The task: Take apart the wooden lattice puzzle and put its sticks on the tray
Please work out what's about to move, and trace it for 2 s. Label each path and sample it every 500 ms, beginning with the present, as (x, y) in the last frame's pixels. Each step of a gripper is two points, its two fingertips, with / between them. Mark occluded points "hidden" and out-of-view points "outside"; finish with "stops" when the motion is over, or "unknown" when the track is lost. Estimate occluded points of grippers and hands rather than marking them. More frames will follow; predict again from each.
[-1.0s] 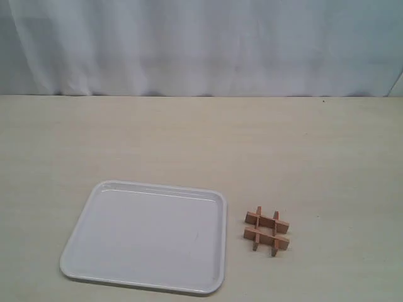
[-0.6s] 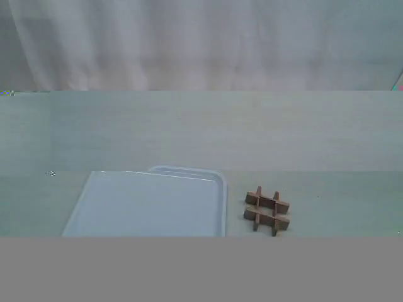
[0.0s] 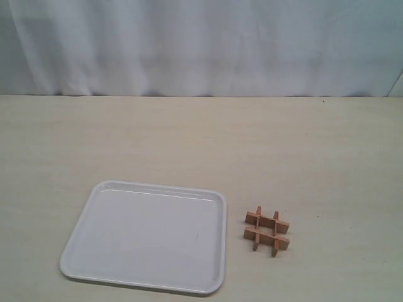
black robot gripper: outside outside outside (367, 120)/(382, 134) (314, 133)/(328, 145)

